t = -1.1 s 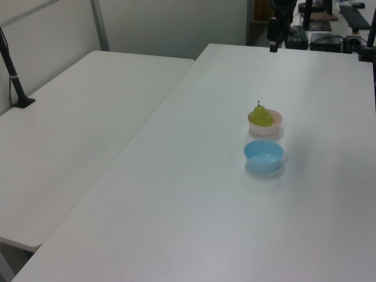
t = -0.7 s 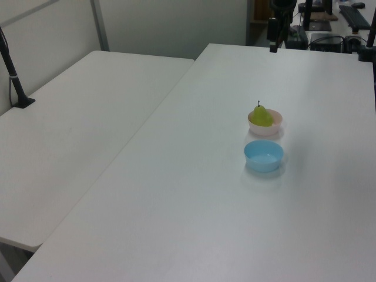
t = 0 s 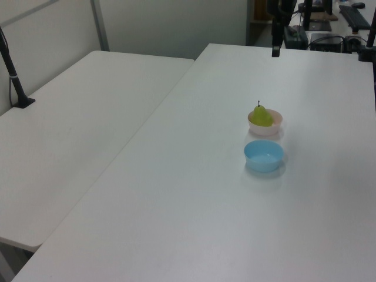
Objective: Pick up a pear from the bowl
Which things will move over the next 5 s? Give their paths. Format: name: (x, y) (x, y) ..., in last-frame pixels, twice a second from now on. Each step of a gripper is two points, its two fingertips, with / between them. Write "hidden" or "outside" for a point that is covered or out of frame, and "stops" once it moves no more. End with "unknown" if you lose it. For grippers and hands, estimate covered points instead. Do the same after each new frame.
green pear: (261, 118) (261, 118) (261, 118) (261, 118) (261, 118) (262, 113) (263, 97) (266, 85) (269, 81) (271, 87) (271, 90)
gripper: (276, 45)/(275, 57) (266, 72)/(268, 84) (264, 95)/(268, 108) (261, 108)/(266, 121) (262, 113)/(266, 124) (262, 115)/(266, 124) (266, 96)/(270, 105) (267, 83)/(267, 92) (275, 76)/(272, 85) (276, 83)/(272, 92) (277, 85)/(272, 96)

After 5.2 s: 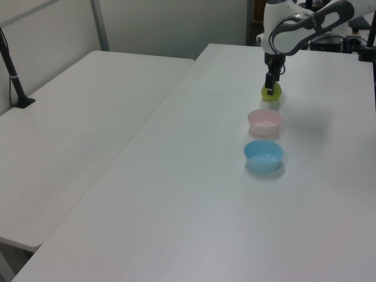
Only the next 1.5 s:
gripper: (276, 82)/(270, 95) (267, 70)/(261, 84) (266, 63)/(259, 78) (274, 52)/(265, 64)

